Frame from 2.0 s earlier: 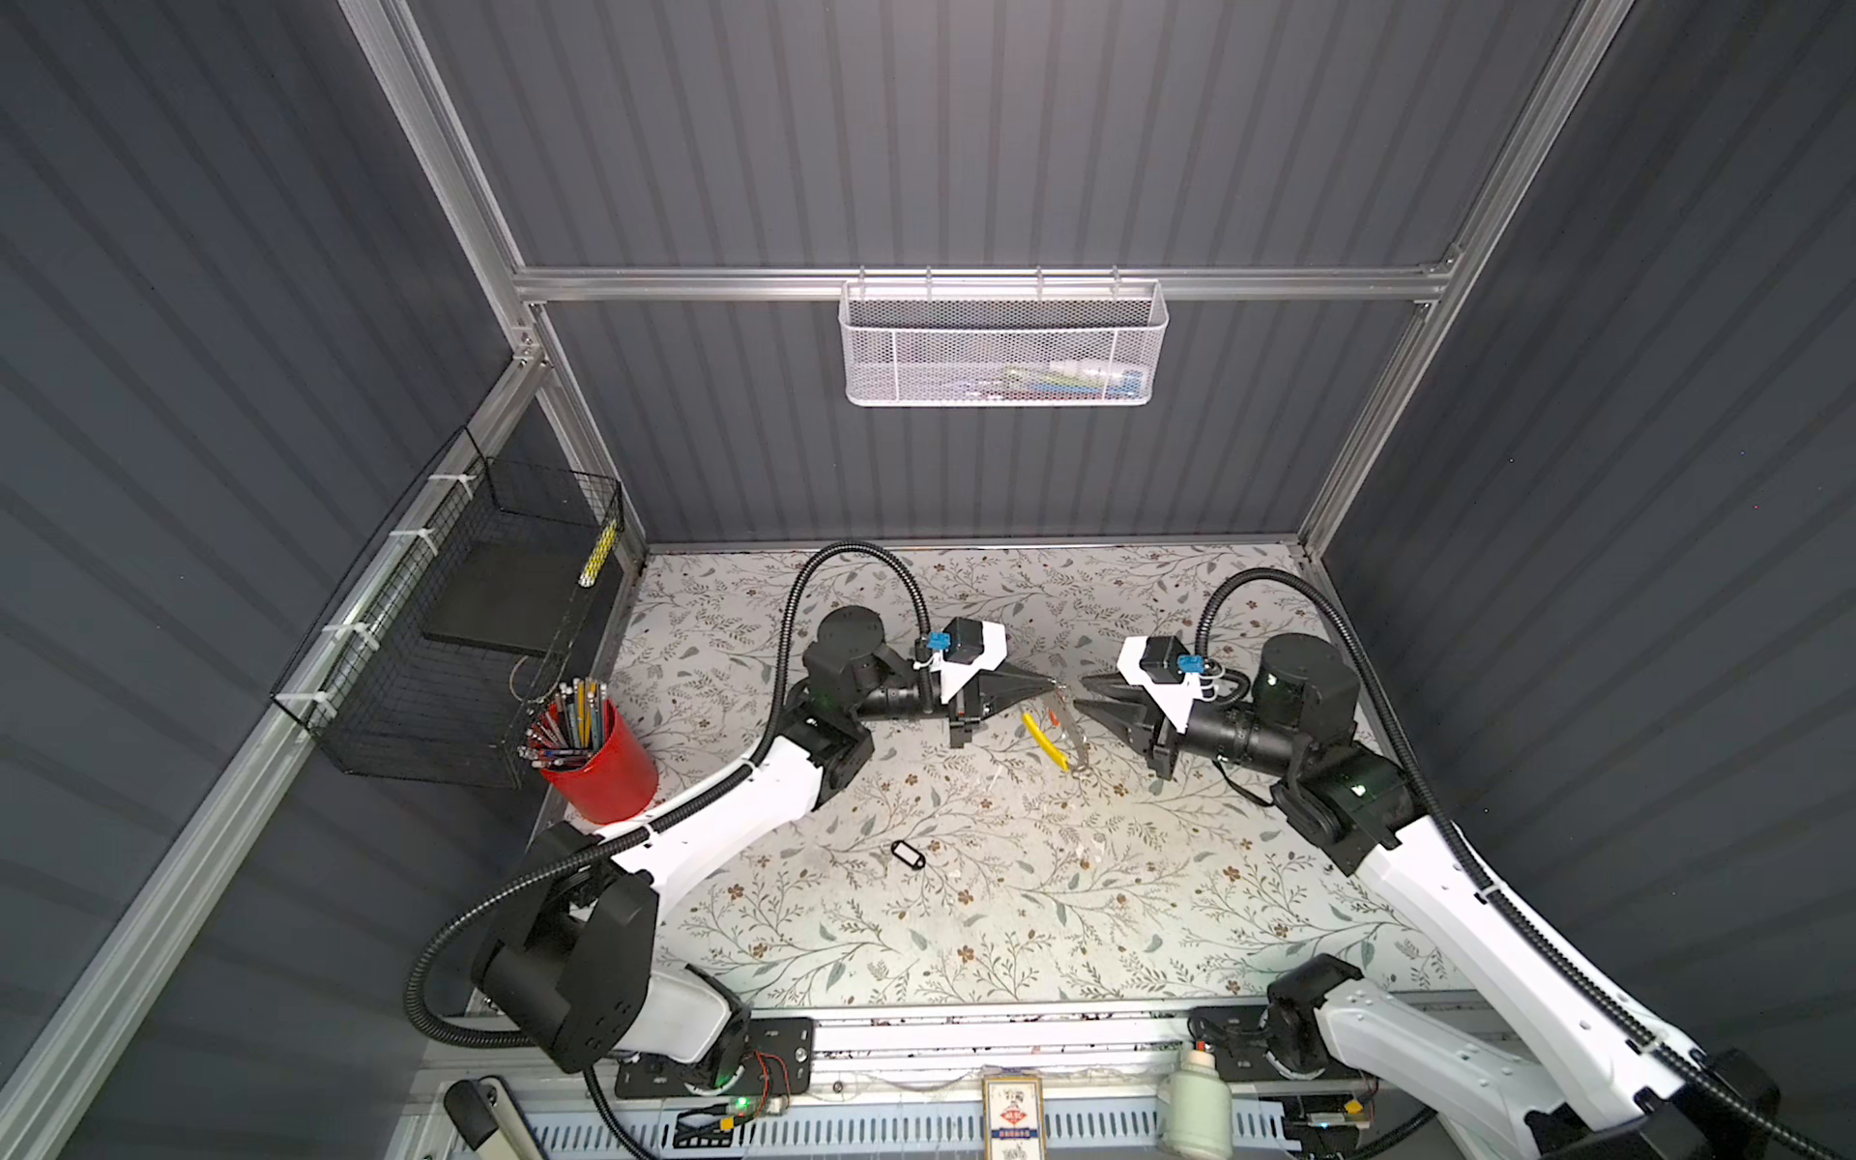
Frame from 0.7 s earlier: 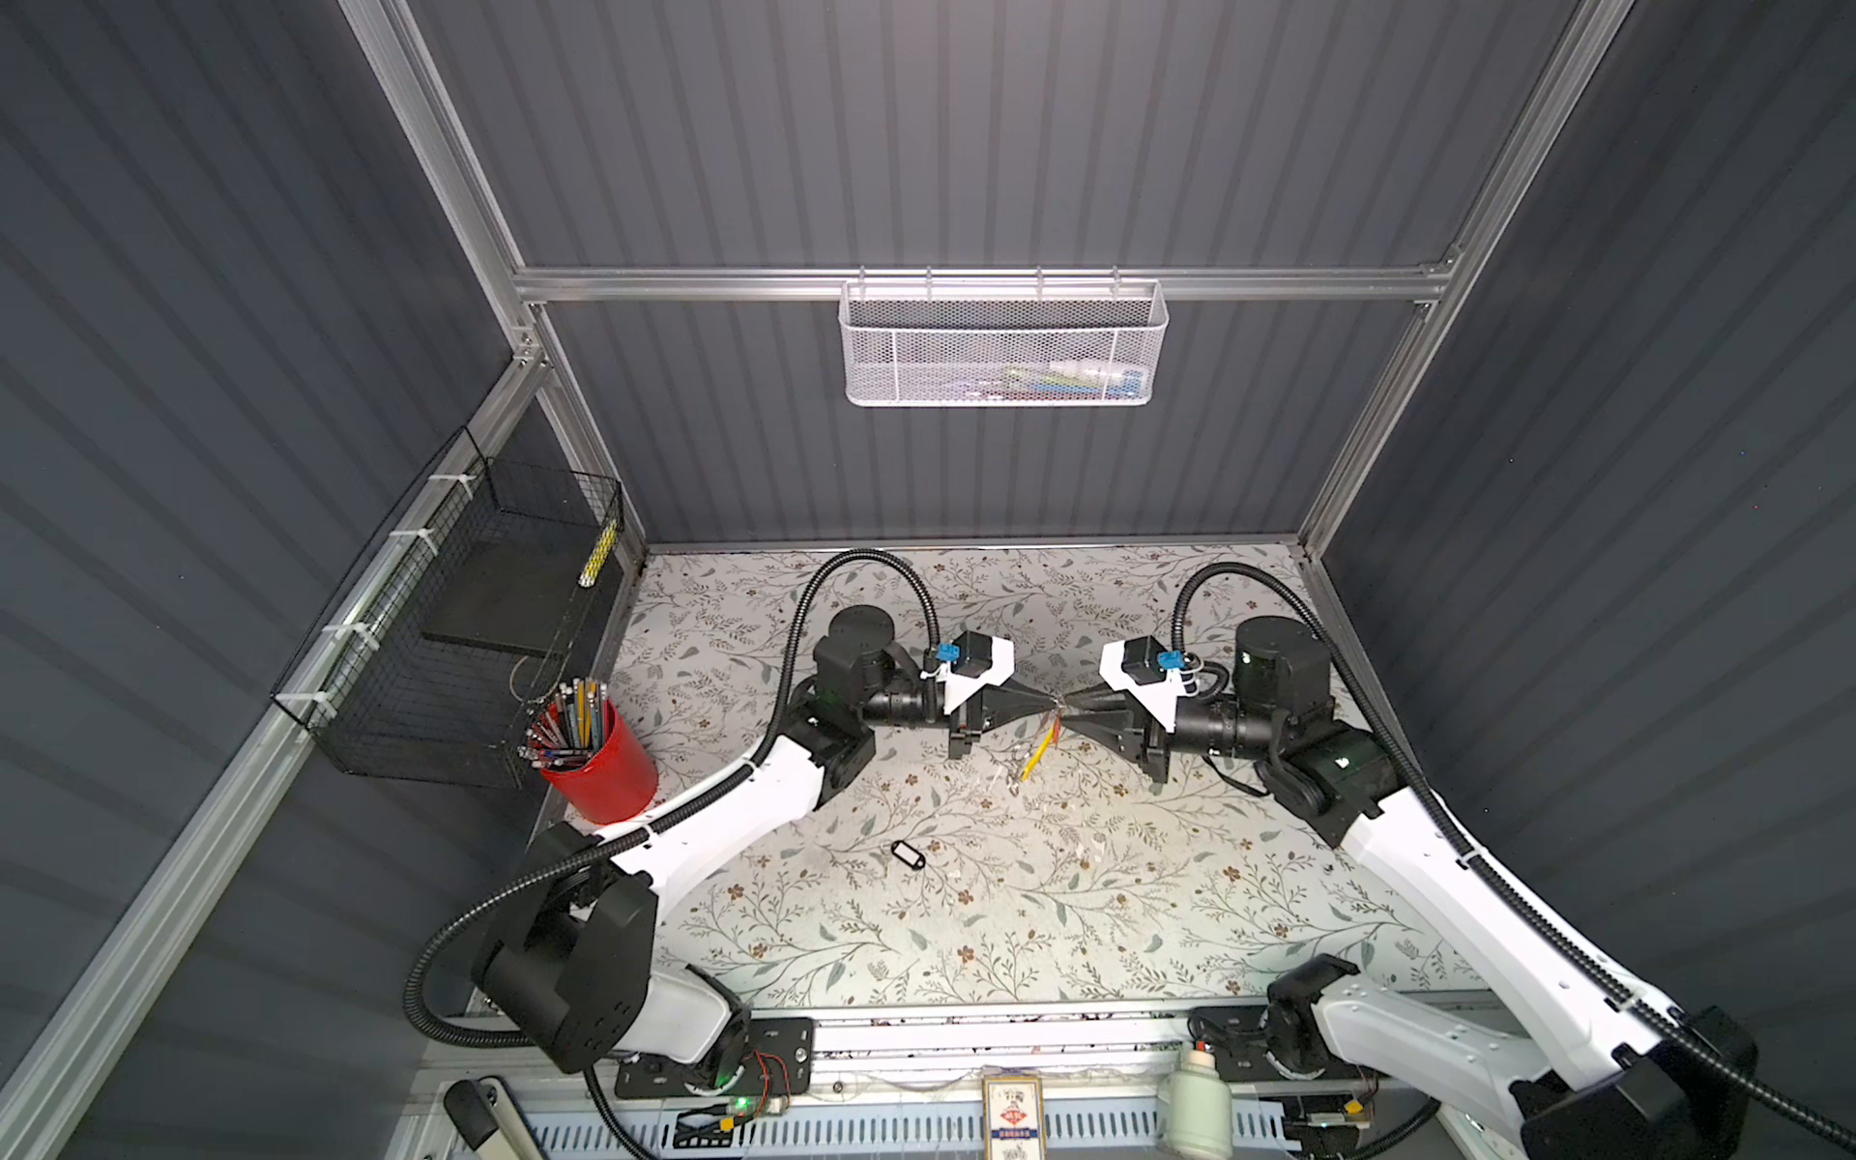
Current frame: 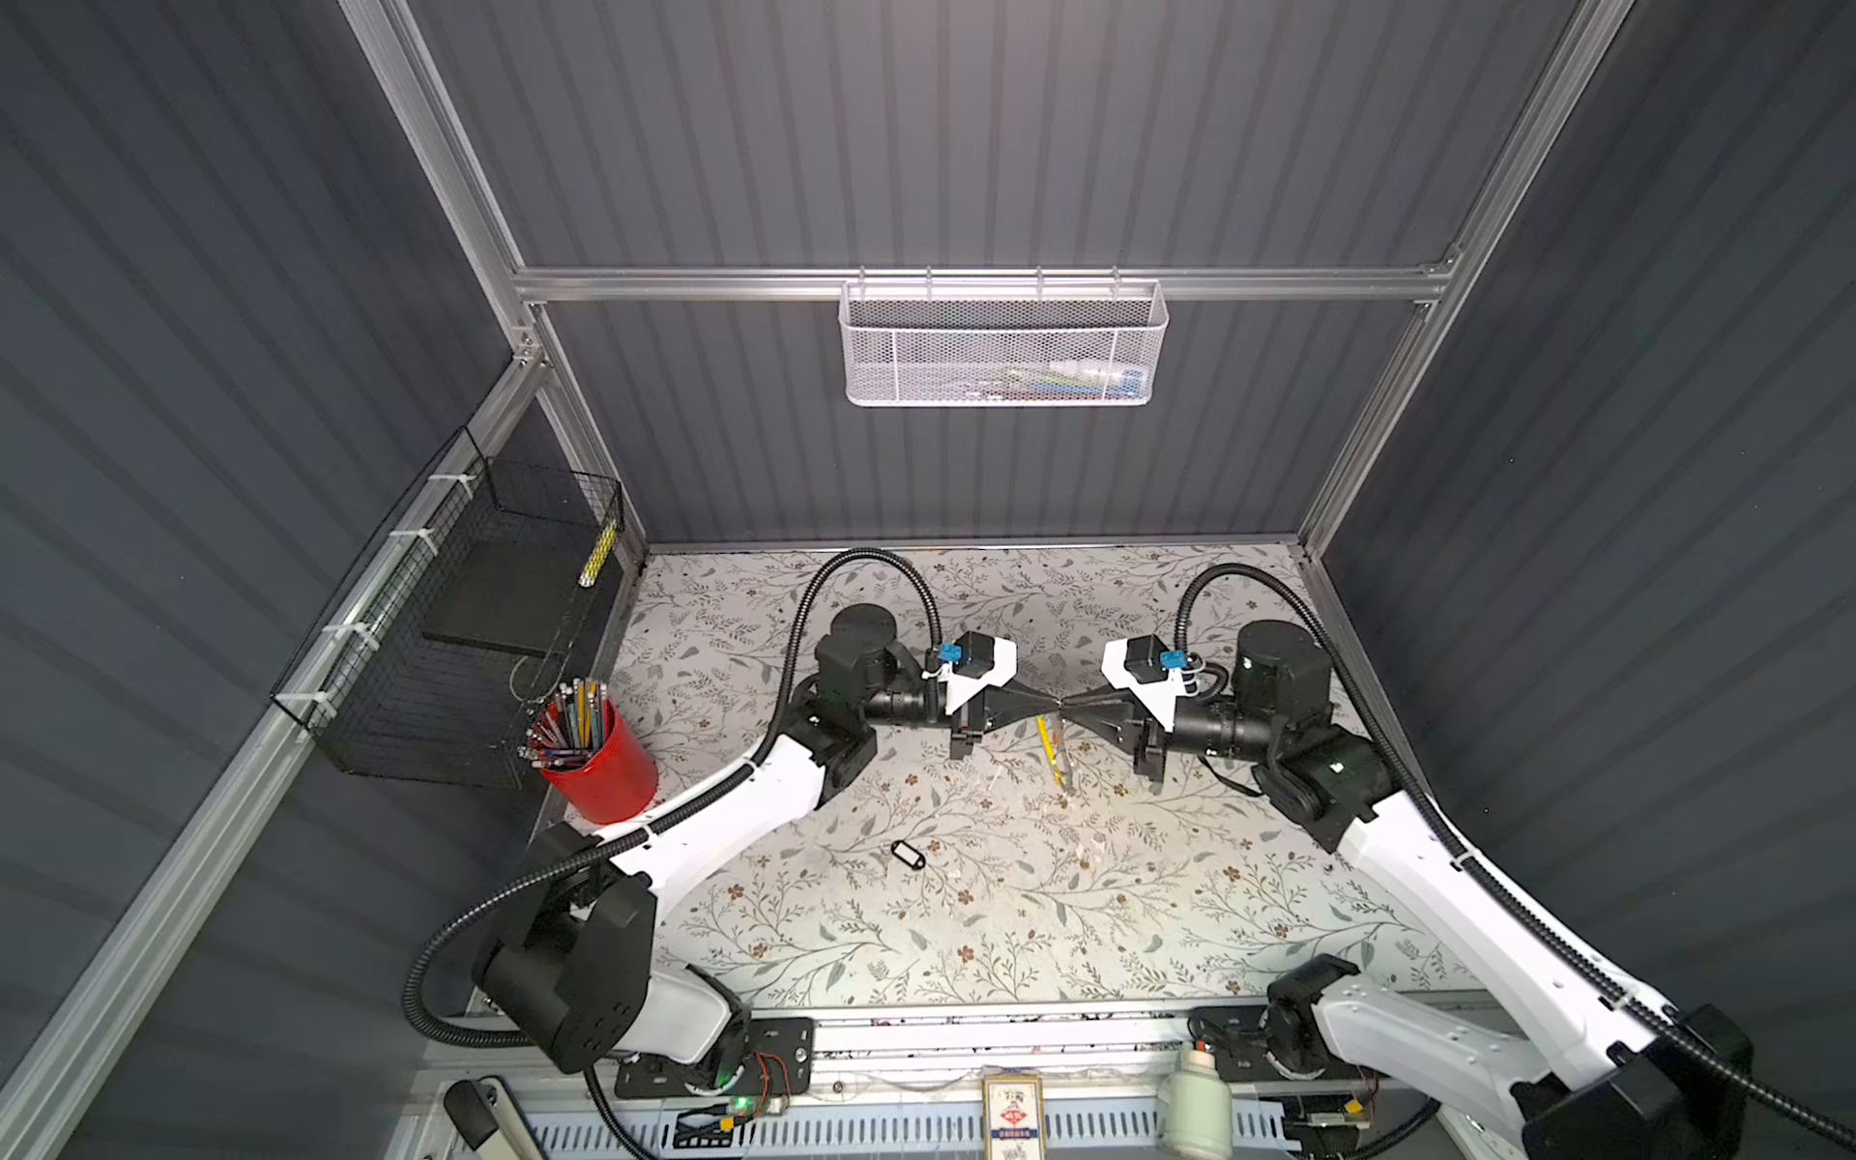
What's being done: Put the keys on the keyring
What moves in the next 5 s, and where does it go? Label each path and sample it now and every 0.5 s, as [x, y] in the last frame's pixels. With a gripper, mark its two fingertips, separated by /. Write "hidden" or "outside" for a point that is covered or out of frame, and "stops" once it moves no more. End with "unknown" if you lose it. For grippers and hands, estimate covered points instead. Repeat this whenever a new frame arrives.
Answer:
large metal keyring with yellow sleeve: [1056, 748] [1056, 751] [1058, 751] [1056, 763] [1056, 757] [1059, 754] [1063, 747] [1073, 728] [1078, 714] stops
key with red tag: [1056, 734] [1058, 737] [1067, 737] [1064, 745] [1064, 742] [1066, 738] [1069, 730] [1081, 710] [1087, 696] stops
robot's left gripper: [1057, 704]/[1057, 705] [1058, 686]/[1059, 716] [1047, 680]/[1048, 710] [1061, 694]/[1061, 718] [1064, 703]/[1063, 717] [1068, 714]/[1068, 715] [1076, 701]/[1076, 702] [1089, 676]/[1089, 676] [1091, 670]/[1091, 670] stops
robot's right gripper: [1061, 710]/[1063, 704] [1064, 713]/[1064, 713] [1072, 710]/[1072, 709] [1070, 722]/[1070, 721] [1069, 722]/[1069, 721] [1074, 719]/[1074, 718] [1092, 733]/[1106, 711] [1085, 706]/[1099, 688] [1094, 681]/[1098, 677] [1087, 683]/[1088, 681] [1105, 702]/[1122, 681]

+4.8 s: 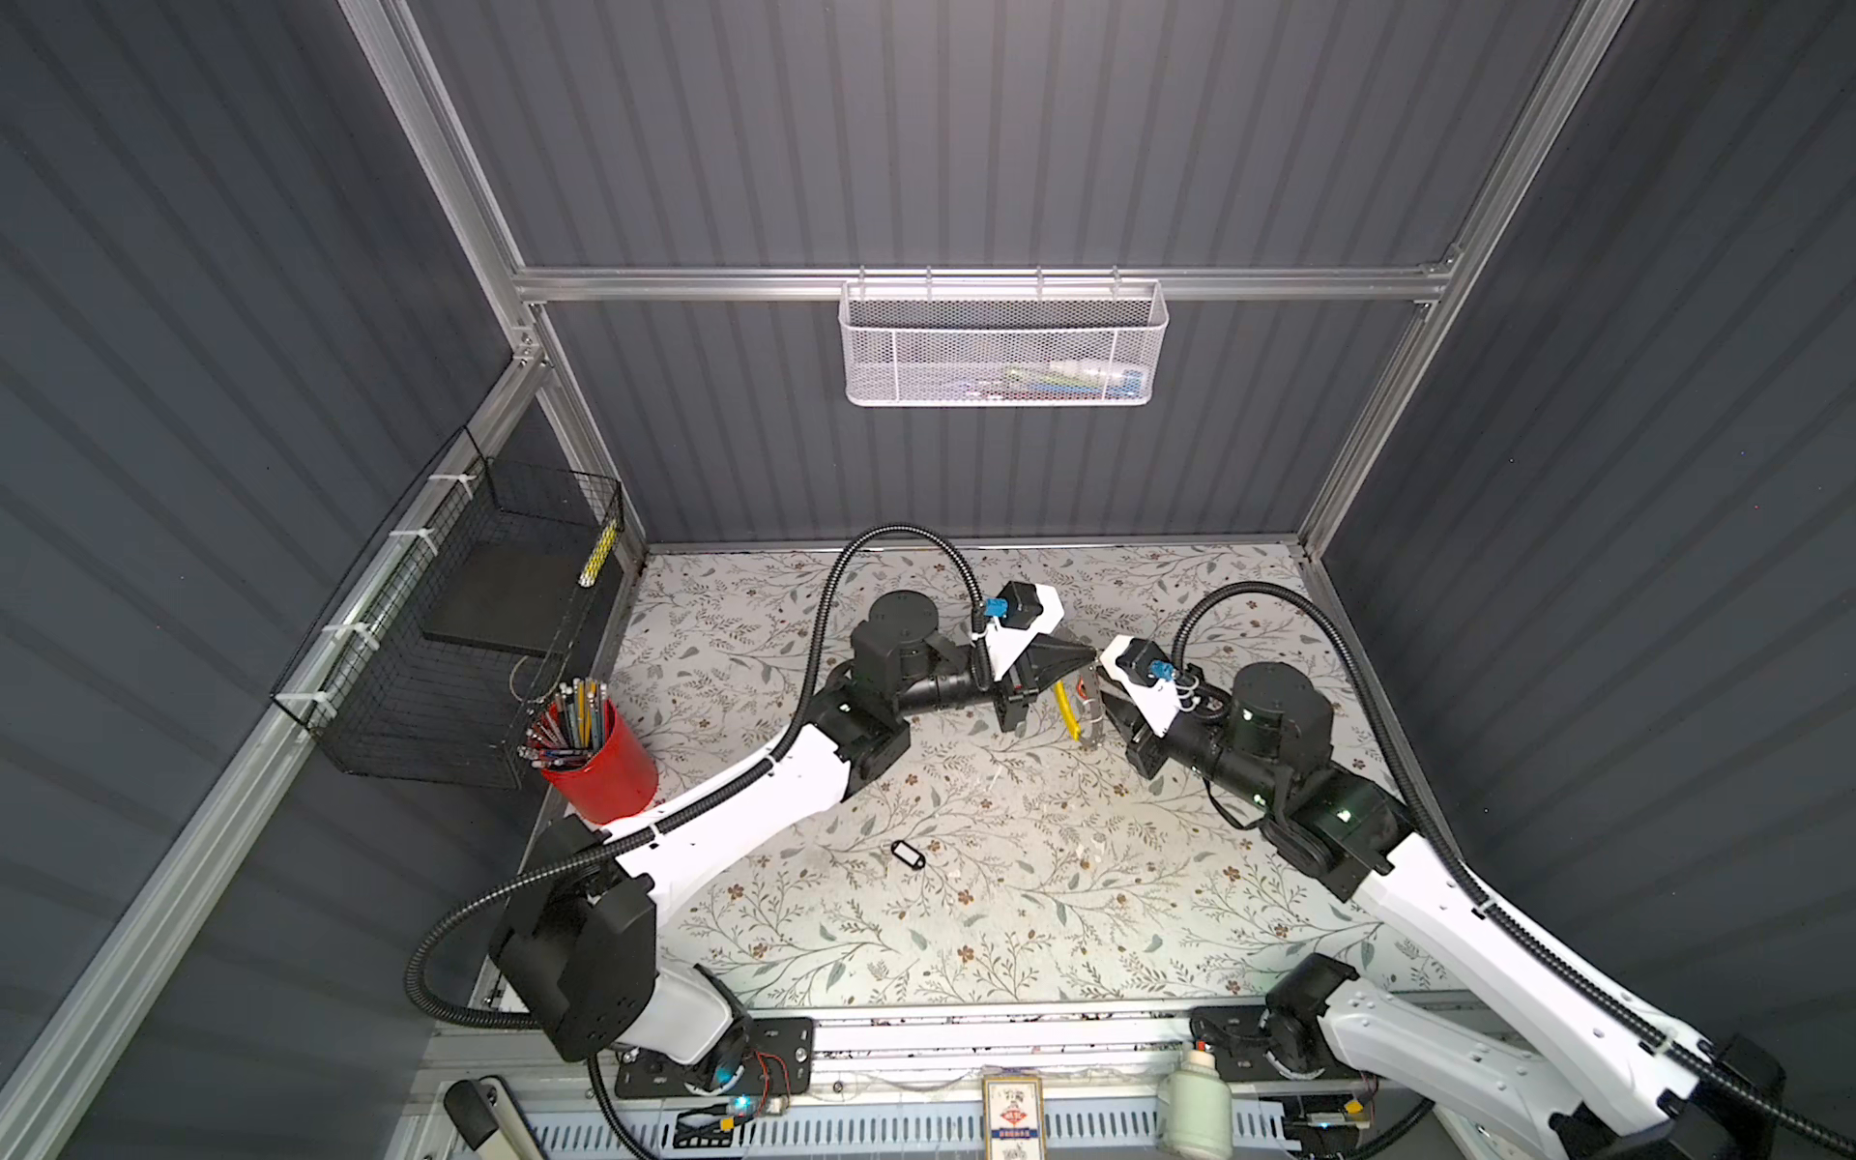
large metal keyring with yellow sleeve: [1079, 702] [1096, 721] [1095, 730] [1096, 735] [1095, 740] stops
key with red tag: [1087, 687] [1104, 709] [1105, 718] [1107, 724] [1107, 726] [1105, 728] stops
robot's left gripper: [1092, 653]/[1093, 653] [1104, 669]/[1104, 669] [1105, 679]/[1106, 679] [1103, 682]/[1103, 683] [1103, 688]/[1103, 688] [1101, 688]/[1102, 698] [1100, 684]/[1101, 698] [1097, 705]/[1097, 705] stops
robot's right gripper: [1085, 687]/[1098, 671] [1128, 707]/[1140, 690] [1105, 708]/[1111, 694] [1113, 697]/[1119, 684] [1112, 695]/[1112, 694] [1111, 701]/[1111, 700] [1105, 706]/[1105, 706] [1104, 709]/[1104, 708] [1118, 711]/[1126, 696] [1112, 716]/[1118, 701] [1108, 723]/[1112, 708]

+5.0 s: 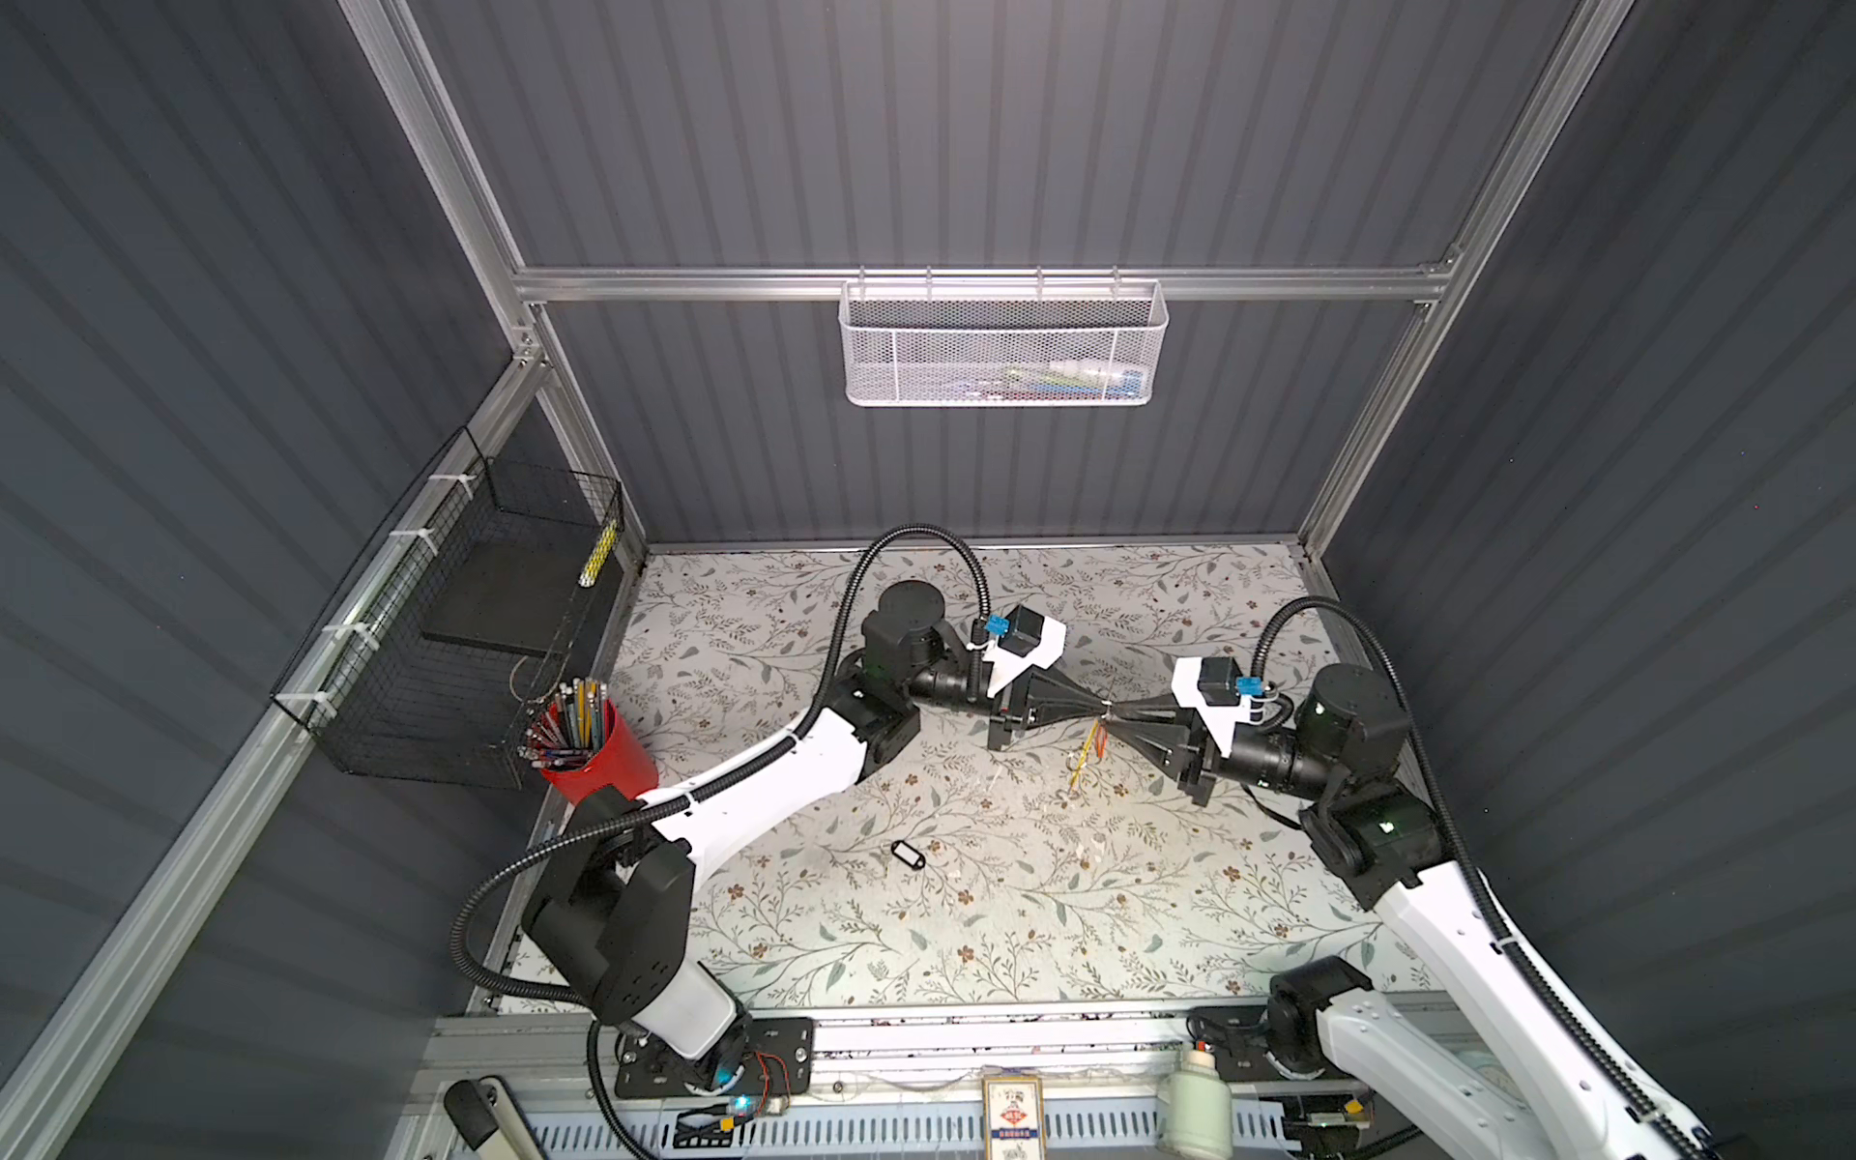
large metal keyring with yellow sleeve: [1087, 751] [1087, 758] [1085, 762] [1092, 751] [1093, 757] [1089, 755] [1085, 758] [1099, 741] [1104, 716] [1112, 698] [1111, 694]
key with red tag: [1099, 739] [1099, 747] [1104, 751] [1107, 737] [1107, 743] [1101, 747] [1101, 742] [1116, 716] [1122, 692] [1128, 675] [1132, 668]
robot's left gripper: [1105, 707]/[1105, 707] [1103, 714]/[1103, 715] [1102, 715]/[1102, 716] [1100, 678]/[1099, 709] [1093, 683]/[1092, 714] [1101, 698]/[1099, 722] [1101, 710]/[1101, 711] [1117, 692]/[1117, 693] [1127, 666]/[1127, 667] [1130, 651]/[1130, 652] [1130, 643]/[1130, 643]
robot's right gripper: [1108, 723]/[1112, 708] [1107, 718]/[1108, 711] [1105, 719]/[1105, 718] [1110, 714]/[1110, 714] [1109, 715]/[1109, 715] [1103, 719]/[1103, 719] [1104, 718]/[1106, 712] [1127, 724]/[1146, 695] [1118, 701]/[1131, 679] [1117, 687]/[1126, 672] [1116, 678]/[1118, 676]

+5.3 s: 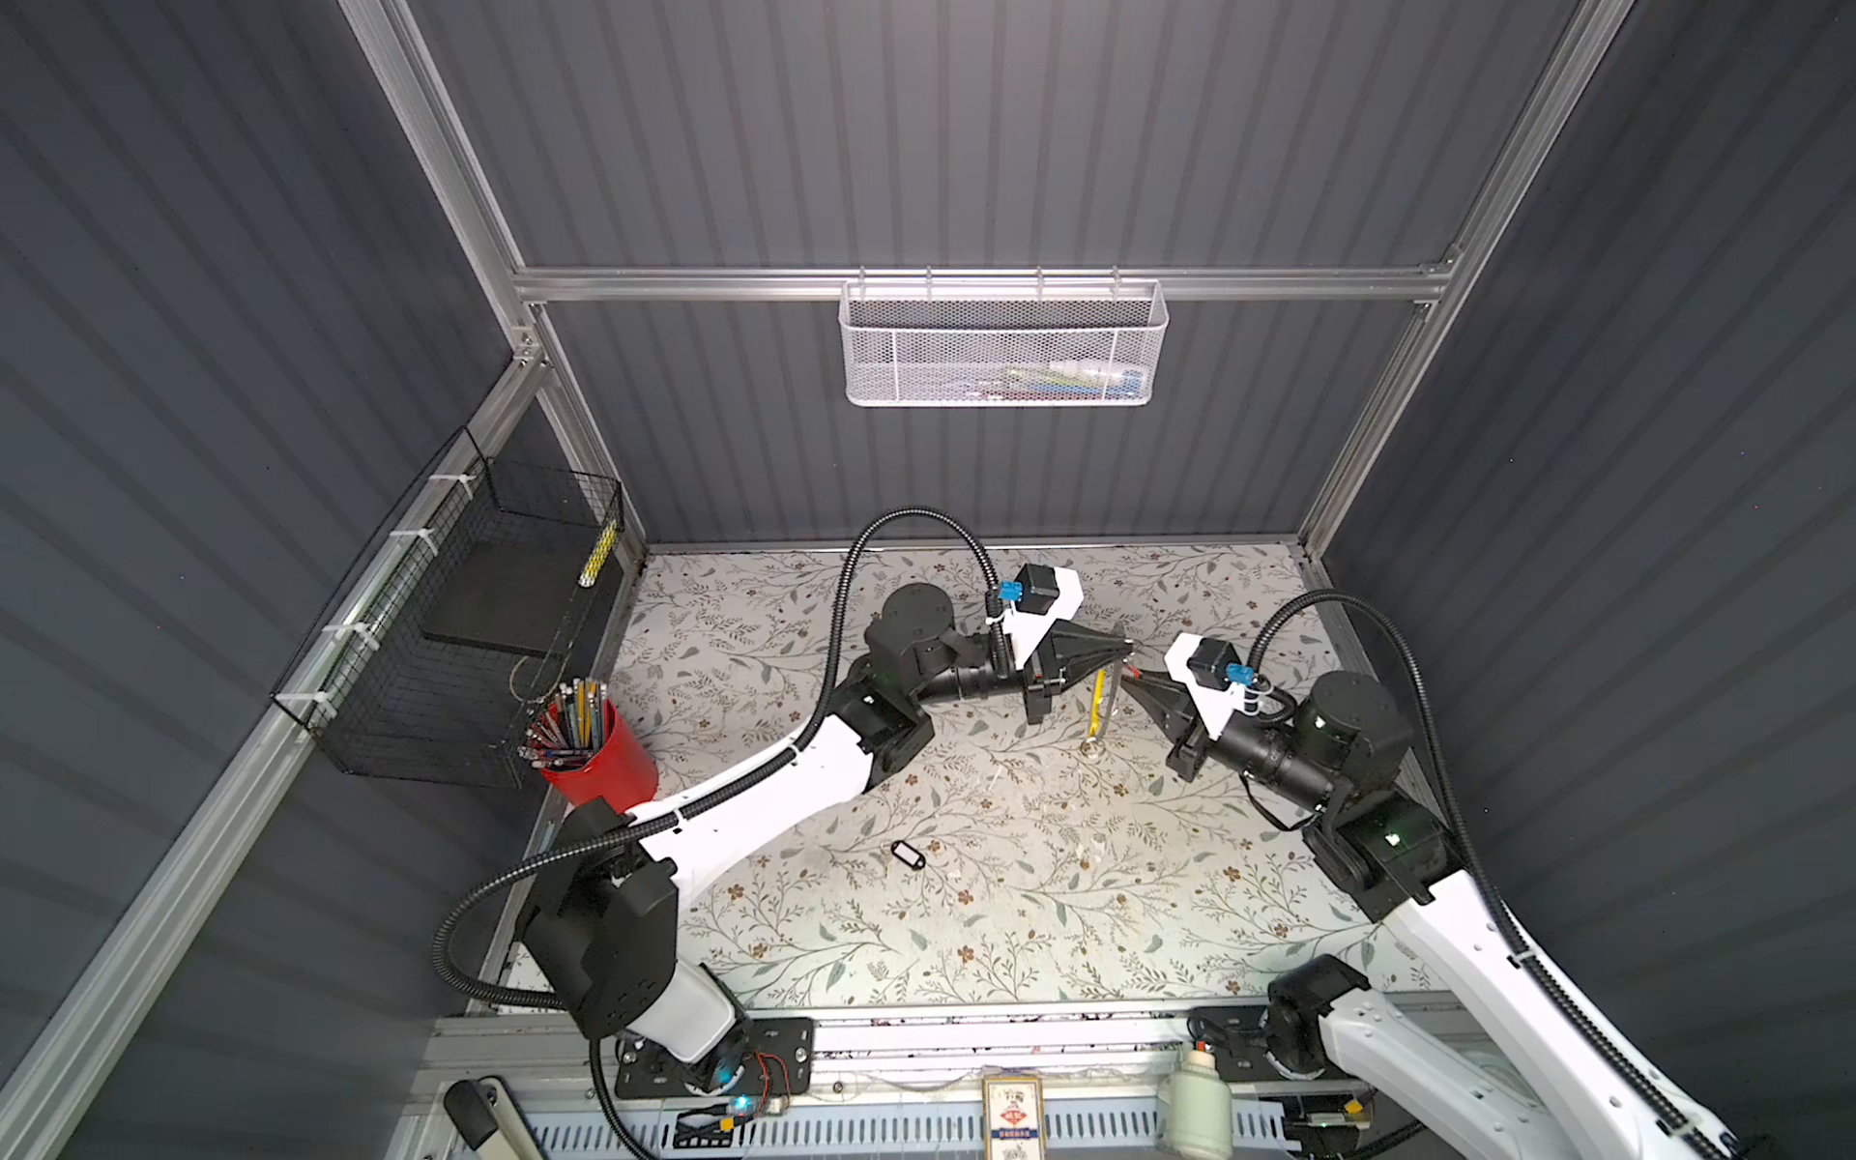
large metal keyring with yellow sleeve: [1105, 699] [1099, 716] [1114, 717] [1093, 734] [1035, 779] [979, 765] [973, 752] [1000, 796] [1025, 826] stops
key with red tag: [1134, 670] [1146, 670] [1146, 677] [1122, 700] [1082, 742] hidden hidden hidden hidden [1093, 835] [1093, 835]
robot's left gripper: [1130, 646]/[1130, 646] [1121, 669]/[1121, 669] [1116, 671]/[1116, 671] [1089, 684]/[1095, 702] [968, 652]/[992, 683] [899, 652]/[933, 672] [884, 657]/[919, 674] [883, 668]/[917, 684] [886, 686]/[920, 702] [910, 716]/[938, 738] [935, 723]/[959, 748]
robot's right gripper: [1122, 676]/[1123, 673] [1143, 672]/[1145, 670] [1148, 675]/[1150, 673] [1124, 688]/[1126, 686] [1044, 759]/[1045, 756] [984, 732]/[984, 730] [1008, 725]/[1008, 723] [1065, 787]/[1065, 785] [1105, 836]/[1105, 830] [1113, 799]/[1124, 769] [1057, 763]/[1069, 742]

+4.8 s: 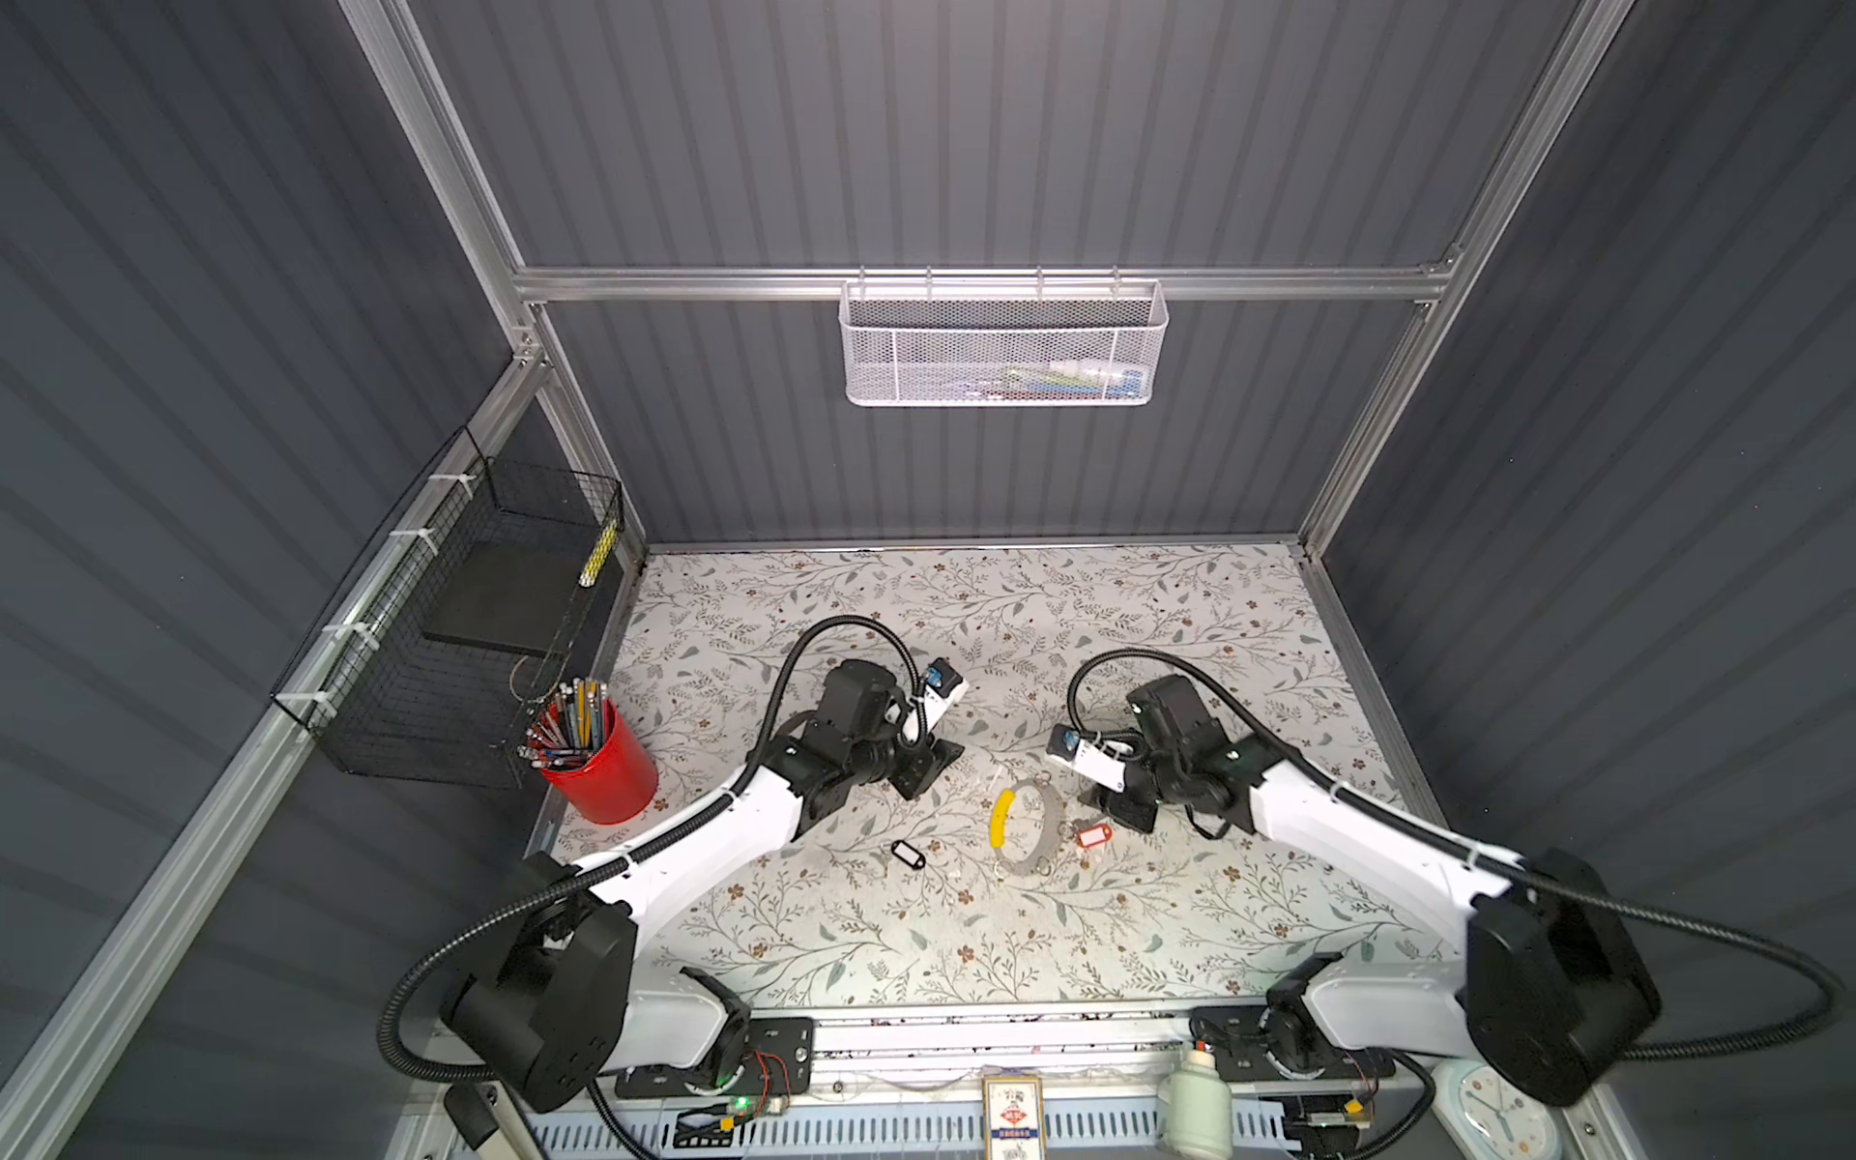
robot's left gripper: [934, 724]/[957, 749] [934, 717]/[958, 741] [930, 715]/[955, 740] [928, 718]/[953, 743] [924, 722]/[949, 748] [924, 721]/[949, 747] [924, 721]/[948, 746] [923, 721]/[948, 747] [923, 720]/[948, 746] [918, 718]/[945, 744] [895, 695]/[925, 719]
robot's right gripper: [1084, 799]/[1092, 771] [1051, 812]/[1058, 790] [1052, 851]/[1046, 827] [1046, 865]/[1036, 841] [1039, 860]/[1031, 842] [1035, 854]/[1032, 848] [1029, 841]/[1028, 833] [1038, 846]/[1035, 830] [1042, 867]/[1039, 851] [1041, 866]/[1037, 849] [1024, 856]/[1026, 838]

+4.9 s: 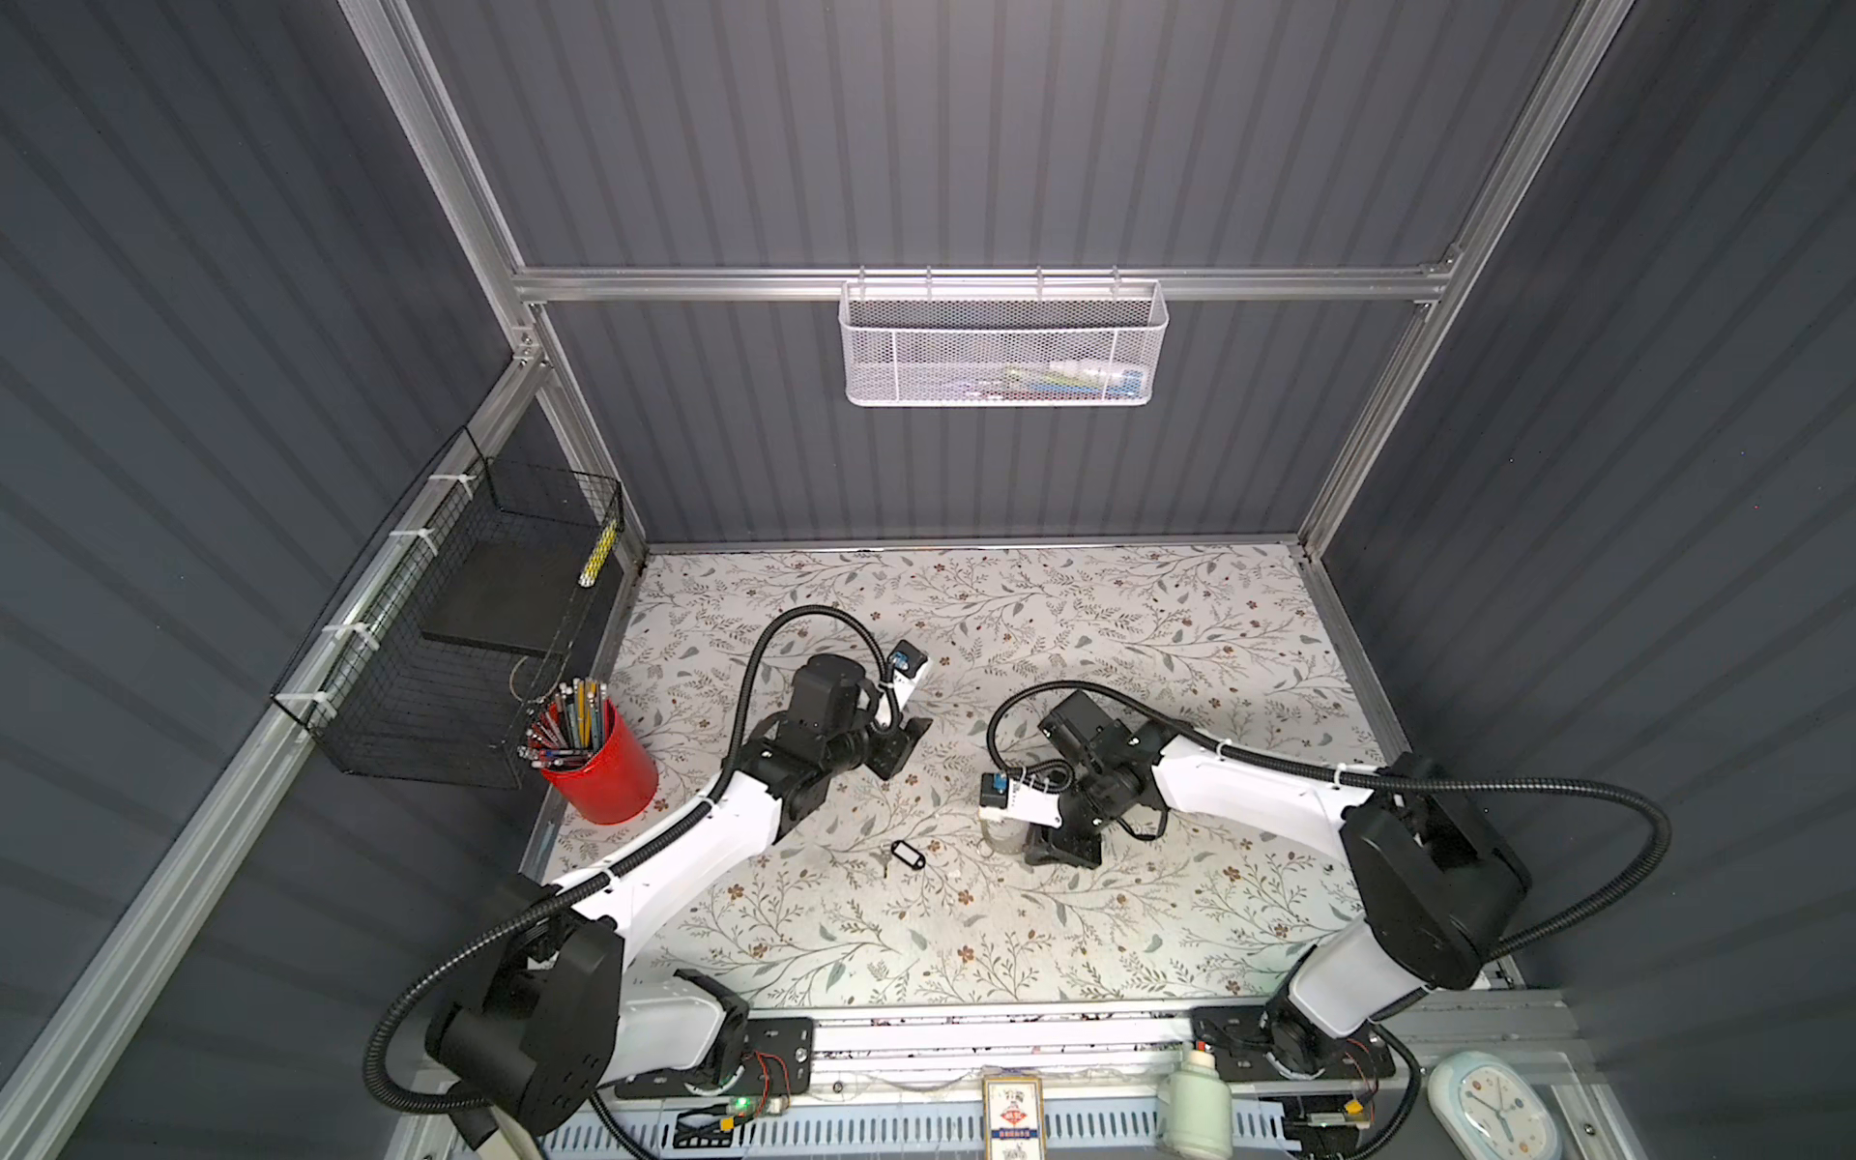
key with red tag: hidden hidden [1090, 838] [1090, 838] [1090, 838] [1090, 838] [1090, 838] [1070, 838] [1064, 795] [1057, 780] [1051, 786]
robot's left gripper: [897, 697]/[927, 722] [895, 693]/[926, 717] [893, 688]/[924, 713] [893, 689]/[924, 714] [891, 690]/[922, 715] [891, 690]/[922, 715] [891, 690]/[922, 715] [904, 701]/[930, 728] [968, 744]/[979, 774] [996, 750]/[1004, 778] [994, 737]/[1003, 763]
robot's right gripper: [1031, 863]/[1032, 845] [1024, 852]/[1031, 838] [1017, 852]/[1028, 837] [1023, 864]/[1037, 846] [1027, 855]/[1037, 844] [1027, 858]/[1036, 848] [1029, 845]/[1029, 845] [1026, 824]/[1026, 824] [1031, 770]/[1031, 770] [1041, 763]/[1041, 763] [1050, 745]/[1050, 745]

